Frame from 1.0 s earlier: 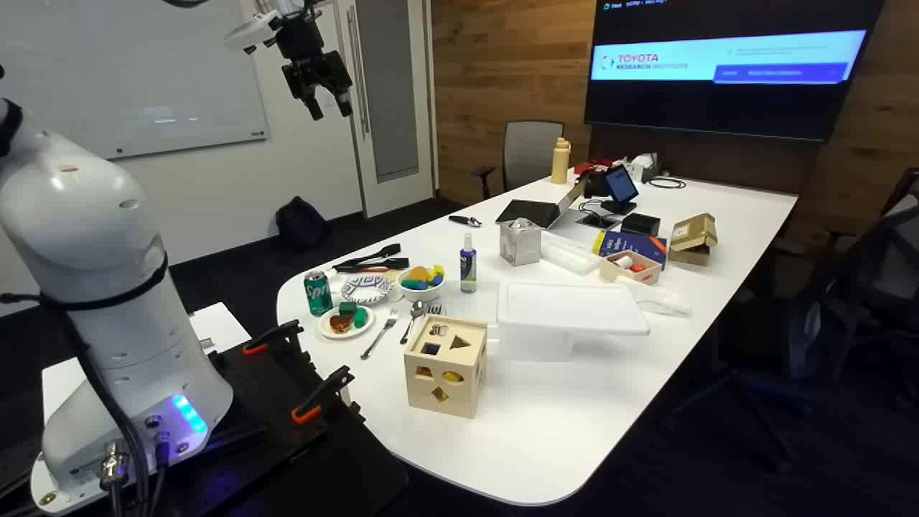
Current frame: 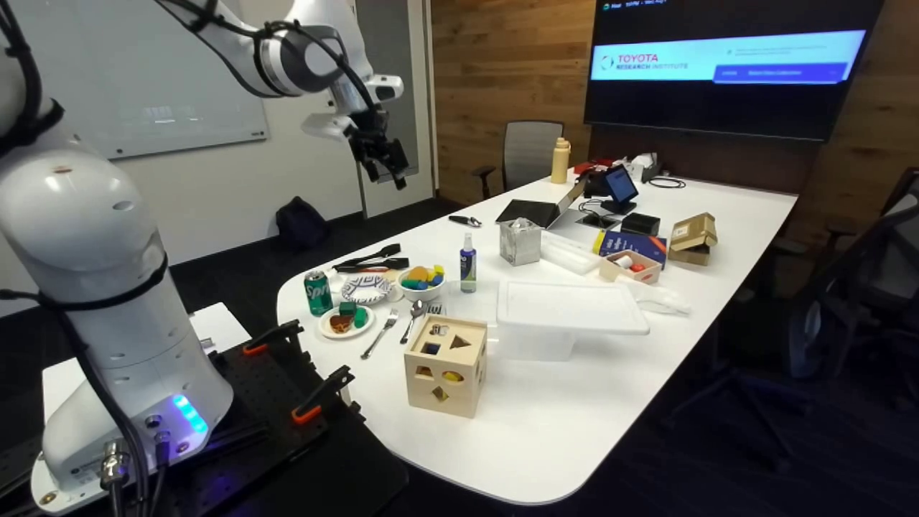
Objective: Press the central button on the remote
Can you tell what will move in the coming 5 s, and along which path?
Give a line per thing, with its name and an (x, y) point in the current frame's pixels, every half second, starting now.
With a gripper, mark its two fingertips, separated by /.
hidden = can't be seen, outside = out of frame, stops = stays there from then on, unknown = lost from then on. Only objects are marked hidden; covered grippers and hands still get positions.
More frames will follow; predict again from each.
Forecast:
gripper: (401, 185)/(376, 178) (410, 252)/(394, 236) (402, 289)/(396, 267) (407, 307)/(405, 285) (416, 316)/(416, 298) (432, 316)/(432, 311) (435, 318)/(435, 317) stops

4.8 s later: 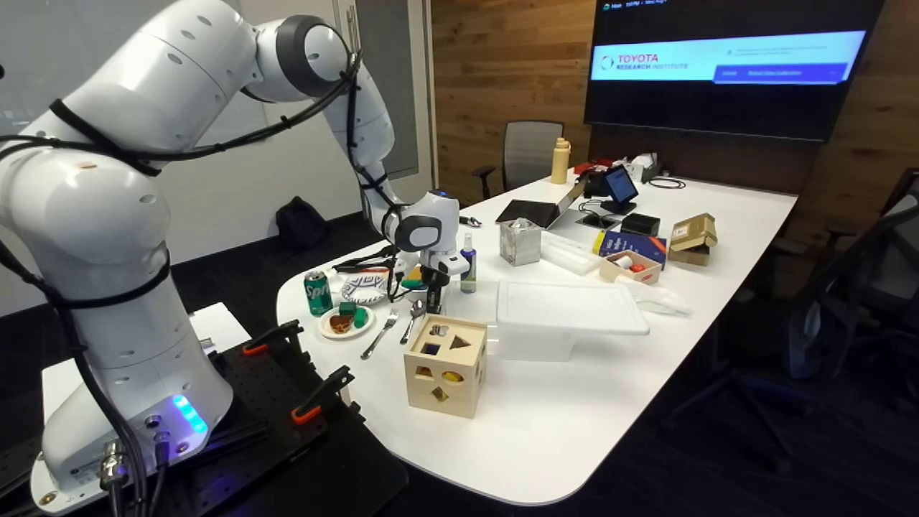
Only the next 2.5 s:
gripper: (432, 323)/(432, 322) (432, 322)/(432, 322) (427, 320)/(427, 320) (423, 306)/(423, 305) (417, 276)/(419, 265) (416, 264)/(418, 245)

